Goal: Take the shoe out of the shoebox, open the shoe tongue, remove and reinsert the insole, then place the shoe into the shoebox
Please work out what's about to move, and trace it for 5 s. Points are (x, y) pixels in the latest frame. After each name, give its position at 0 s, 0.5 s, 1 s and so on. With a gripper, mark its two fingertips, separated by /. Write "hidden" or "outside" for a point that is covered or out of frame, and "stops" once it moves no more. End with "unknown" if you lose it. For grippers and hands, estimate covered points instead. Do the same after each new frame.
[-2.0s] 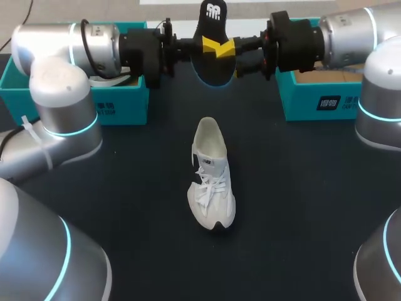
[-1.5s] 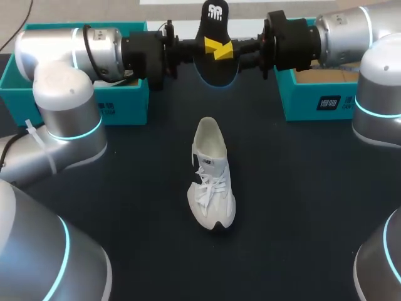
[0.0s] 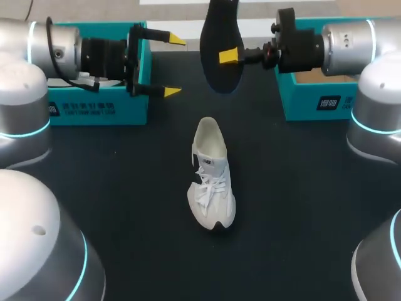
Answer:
black insole: (222, 39) (222, 40) (218, 50) (215, 57) (213, 63) (209, 81) (208, 78) (208, 82) (208, 91) (206, 93) (207, 95)
robot's left gripper: (185, 48)/(180, 89) (183, 62)/(176, 101) (175, 91)/(167, 126) (175, 110)/(167, 142) (179, 125)/(172, 157) (185, 130)/(180, 160) (188, 130)/(184, 160) (187, 129)/(184, 159) (188, 129)/(185, 159) (191, 128)/(185, 157) (192, 125)/(184, 152)
robot's right gripper: (219, 62)/(220, 63) (220, 66)/(220, 66) (216, 84)/(216, 84) (214, 84)/(214, 84) (215, 95)/(215, 95) (213, 113)/(213, 112) (212, 110)/(212, 110) (208, 114)/(208, 114) (207, 121)/(207, 121) (206, 124)/(206, 123) (207, 125)/(208, 124)

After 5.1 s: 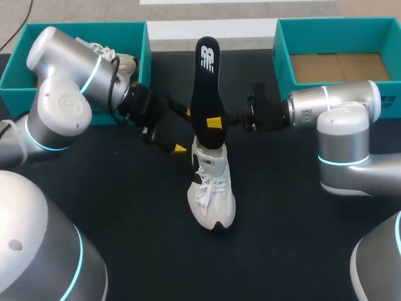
black insole: (207, 95) (207, 100) (207, 110) (207, 120) (207, 122) (206, 122) (205, 121) (206, 126) (207, 132) (208, 137) (209, 143)
robot's right gripper: (207, 125)/(207, 125) (206, 130)/(206, 130) (206, 139)/(206, 138) (206, 149)/(206, 149) (205, 149)/(206, 147) (206, 141)/(207, 138) (207, 135)/(207, 135) (209, 147)/(209, 146) (208, 138)/(209, 136) (208, 140)/(208, 140) (209, 152)/(209, 151)

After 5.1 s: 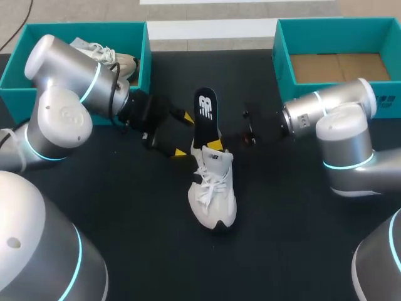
black insole: (209, 145) (209, 145) (209, 155) (209, 157) (209, 161) (209, 167) (210, 169) (210, 173) (211, 175) (211, 177) (212, 178)
robot's right gripper: (208, 150)/(209, 149) (207, 139)/(207, 138) (206, 152)/(206, 152) (205, 146)/(206, 144) (205, 148)/(205, 147) (205, 152)/(205, 151) (203, 142)/(203, 142) (204, 154)/(204, 154) (205, 143)/(206, 142) (207, 154)/(207, 154) (204, 143)/(206, 141)

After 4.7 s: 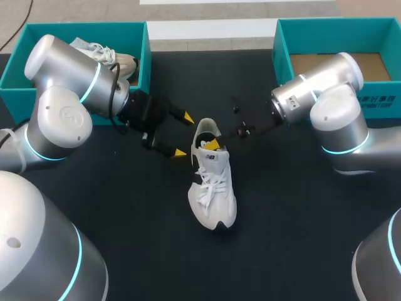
robot's left gripper: (191, 128)/(184, 155) (191, 128)/(184, 155) (191, 128)/(184, 155) (190, 128)/(184, 155) (188, 126)/(183, 153) (172, 111)/(165, 140) (155, 97)/(147, 127) (150, 95)/(142, 126) stops
robot's right gripper: (206, 152)/(207, 151) (206, 131)/(208, 128) (213, 106)/(215, 103) (220, 109)/(220, 109) (219, 107)/(219, 107) (211, 121)/(211, 121) (205, 136)/(205, 136) (208, 146)/(208, 146) (216, 156)/(216, 156) (215, 162)/(215, 162) (217, 155)/(217, 155)

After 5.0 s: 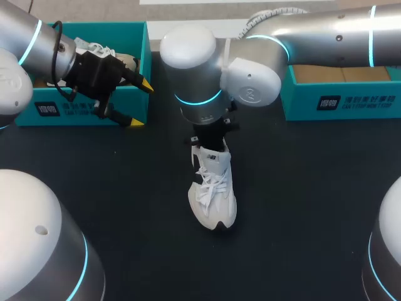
robot's right gripper: (217, 155)/(217, 155) (217, 155)/(217, 155) (209, 154)/(209, 154) (211, 144)/(211, 144) (208, 154)/(208, 154) (217, 152)/(217, 152) (208, 159)/(208, 159) (200, 165)/(223, 165) (197, 168)/(229, 167) (197, 171)/(230, 170) (199, 172)/(234, 170)

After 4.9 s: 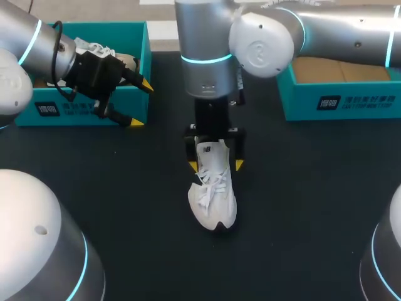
black insole: hidden hidden (212, 181) (212, 181) (212, 181) (212, 181) (212, 181) (212, 181) (212, 181) (213, 177) (221, 155)
white sneaker: (212, 176) (212, 176) (212, 176) (212, 176) (212, 176) (212, 176) (212, 176) (212, 176) (212, 176) (213, 173) (221, 151)
robot's right gripper: (199, 173)/(234, 171) (201, 170)/(219, 168) (207, 167)/(222, 165) (211, 156)/(220, 154) (209, 152)/(220, 150) (205, 148)/(230, 132) (201, 141)/(216, 114) (207, 134)/(213, 106) (210, 142)/(213, 117) (212, 136)/(212, 131) (213, 114)/(214, 111)

